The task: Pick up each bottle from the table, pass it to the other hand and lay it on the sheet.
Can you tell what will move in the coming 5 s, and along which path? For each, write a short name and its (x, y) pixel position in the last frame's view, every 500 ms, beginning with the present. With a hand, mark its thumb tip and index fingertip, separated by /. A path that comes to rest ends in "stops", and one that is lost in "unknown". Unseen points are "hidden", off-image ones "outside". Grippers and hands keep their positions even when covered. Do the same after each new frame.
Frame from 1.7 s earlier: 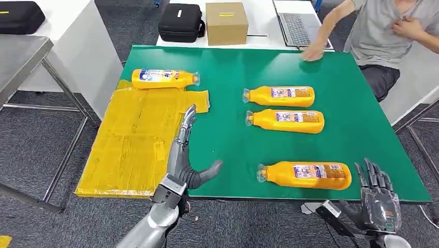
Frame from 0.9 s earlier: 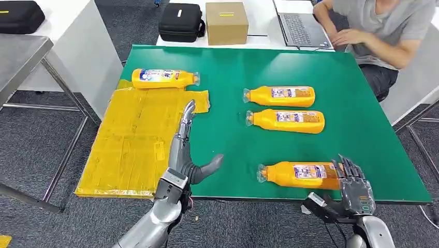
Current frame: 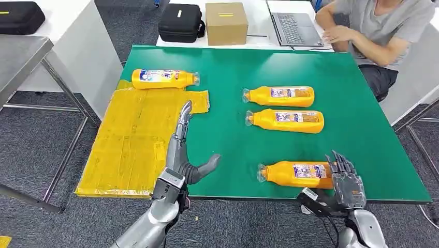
orange detergent bottle: (306, 175) (305, 173) (305, 172) (306, 169) (306, 168) (307, 168) (310, 160) (307, 152) (293, 145) (286, 140) (274, 133)
left robot hand: (219, 156)/(190, 101) (220, 156)/(191, 102) (221, 155)/(193, 100) (221, 154)/(195, 98) (222, 153)/(195, 97) (223, 151)/(195, 96) (225, 153)/(198, 99) (219, 148)/(191, 108) (223, 151)/(198, 118) (230, 157)/(207, 126) (242, 165)/(223, 130)
right robot hand: (316, 191)/(327, 156) (316, 190)/(327, 154) (317, 189)/(327, 153) (320, 186)/(326, 154) (322, 185)/(327, 156) (324, 186)/(328, 157) (324, 182)/(335, 157) (317, 174)/(333, 150) (301, 167)/(321, 143) (292, 163)/(313, 138) (278, 156)/(300, 131)
human hand on the right: (332, 29)/(322, 35) (345, 15)/(337, 14) (351, 9)/(344, 4) (352, 10)/(345, 4) (357, 9)/(350, 2) (362, 7)/(356, 1) (368, 5)/(361, 0) (369, 4)/(361, 0) (369, 4)/(361, 0) (369, 4)/(361, 0) (368, 3)/(367, 0)

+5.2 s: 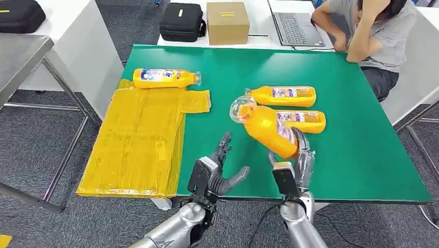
orange detergent bottle: (268, 129) (244, 132) (230, 138) (220, 139) (215, 138) (212, 136) (211, 133) (207, 133) (195, 133) (180, 139) (165, 145)
left robot hand: (248, 168)/(230, 132) (254, 162)/(230, 136) (247, 157)/(220, 134) (242, 150)/(213, 129) (237, 145)/(209, 126) (234, 143)/(207, 123) (232, 140)/(206, 119) (211, 150)/(205, 109) (194, 150)/(191, 112) (183, 154)/(181, 121) (171, 158)/(171, 130)
right robot hand: (271, 153)/(294, 128) (252, 156)/(272, 129) (246, 163)/(257, 133) (239, 164)/(249, 132) (233, 166)/(242, 132) (229, 168)/(236, 134) (225, 171)/(231, 134) (225, 174)/(249, 141) (233, 180)/(260, 149) (237, 181)/(264, 152) (240, 182)/(269, 154)
human hand on the right: (367, 2)/(370, 0) (361, 2)/(367, 0) (356, 3)/(364, 0) outside outside outside outside outside outside outside outside

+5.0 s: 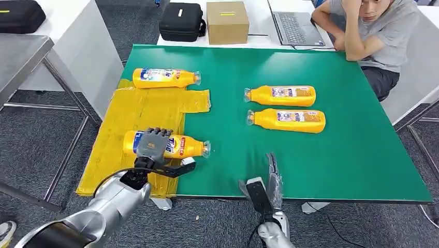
orange detergent bottle: (165, 145) (164, 145) (163, 147) (165, 148) (167, 146) (167, 147) (167, 147) (167, 147) (167, 147) (167, 142) (165, 113)
orange detergent bottle: (287, 121) (287, 121) (287, 121) (287, 121) (287, 121) (287, 121) (287, 121) (287, 121) (291, 129) (306, 162) (307, 169)
left robot hand: (171, 158)/(171, 130) (170, 158)/(170, 130) (169, 160)/(169, 132) (171, 160)/(171, 133) (172, 160)/(174, 129) (175, 162)/(176, 127) (190, 170)/(195, 136) (202, 171)/(204, 135) (206, 165)/(195, 123) (206, 166)/(188, 122) (205, 164)/(185, 120)
right robot hand: (240, 182)/(269, 154) (241, 183)/(269, 155) (241, 182)/(270, 155) (241, 181)/(270, 154) (240, 180)/(268, 152) (238, 182)/(267, 154) (239, 184)/(267, 156) (241, 186)/(269, 159) (243, 183)/(274, 156) (241, 174)/(277, 148) (239, 169)/(279, 140)
human hand on the left: (345, 47)/(342, 51) (344, 47)/(340, 51) (344, 47)/(341, 51) (345, 47)/(342, 51) (346, 47)/(342, 51) (346, 47)/(342, 51) (345, 46)/(342, 51) (353, 41)/(350, 48) (358, 42)/(357, 47) (287, 87)/(275, 90) (238, 100)/(225, 92)
human hand on the right: outside outside outside outside outside outside (369, 3)/(364, 0) (349, 46)/(337, 52) (343, 107)/(334, 116) (332, 153)/(335, 170) (340, 152)/(339, 153)

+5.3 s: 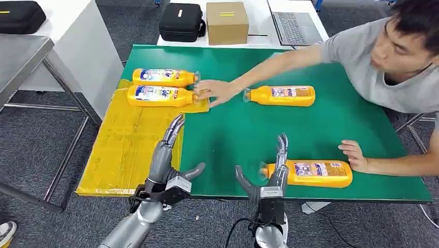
left robot hand: (204, 164)/(184, 119) (200, 160)/(177, 118) (196, 157)/(169, 116) (192, 152)/(164, 113) (189, 149)/(159, 110) (188, 149)/(158, 111) (188, 149)/(159, 111) (192, 150)/(162, 112) (195, 149)/(165, 112) (195, 147)/(165, 109) (198, 147)/(168, 109)
right robot hand: (237, 166)/(281, 136) (240, 166)/(281, 135) (242, 166)/(282, 134) (277, 168)/(316, 139) (306, 170)/(343, 143) (309, 176)/(338, 147) (314, 182)/(337, 151) (322, 186)/(345, 155) (328, 189)/(351, 157) (325, 188)/(346, 155) (323, 187)/(341, 153)
human hand on the left: (209, 107)/(194, 94) (276, 76)/(268, 73) (344, 45)/(342, 51) (341, 43)/(339, 49) (339, 42)/(337, 48) stops

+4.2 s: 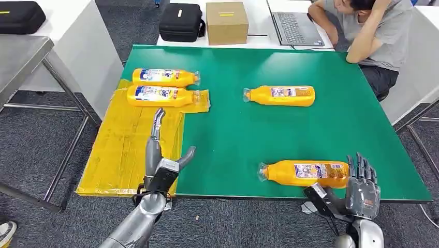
orange detergent bottle: (307, 174) (306, 173) (306, 172) (306, 171) (306, 171) (305, 170) (303, 168) (306, 164) (307, 164) (306, 159) (303, 154)
left robot hand: (194, 147)/(163, 110) (196, 147)/(166, 109) (199, 147)/(169, 109) (201, 147)/(171, 108) (206, 146)/(178, 107) (207, 145)/(178, 106) (208, 146)/(180, 107) (210, 146)/(182, 106) (212, 145)/(184, 104) (213, 146)/(185, 105) (213, 148)/(186, 107)
right robot hand: (327, 188)/(349, 156) (324, 187)/(344, 154) (322, 187)/(339, 153) (320, 187)/(333, 151) (320, 187)/(332, 150) (320, 186)/(330, 150) (319, 183)/(329, 150) (322, 181)/(330, 152) (323, 180)/(330, 152) (321, 177)/(331, 150) (319, 174)/(333, 147)

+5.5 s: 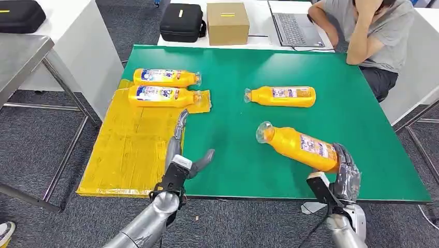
orange detergent bottle: (301, 148) (295, 139) (289, 130) (274, 125) (245, 127) (244, 129) (251, 131) (259, 134) (264, 134) (257, 127) (242, 119)
left robot hand: (213, 150)/(187, 110) (224, 159)/(203, 117) (236, 169)/(219, 125) (241, 169)/(226, 126) (241, 162)/(216, 129) (239, 159)/(213, 127) (237, 157)/(212, 122) (235, 155)/(212, 118) (238, 159)/(218, 119) (251, 169)/(235, 133) (257, 167)/(238, 134)
right robot hand: (316, 171)/(334, 145) (308, 162)/(330, 136) (301, 154)/(327, 127) (285, 147)/(313, 119) (263, 148)/(287, 116) (262, 151)/(286, 119) (268, 154)/(292, 124) (273, 157)/(298, 129) (279, 158)/(305, 131) (272, 150)/(298, 122) (258, 143)/(284, 112)
human hand on the right: (357, 3)/(365, 0) (364, 3)/(369, 0) (370, 4)/(374, 0) (373, 4)/(376, 0) (371, 3)/(374, 0) (372, 3)/(375, 0) (373, 3)/(376, 0) (375, 3)/(378, 0) (377, 3)/(381, 0) outside outside

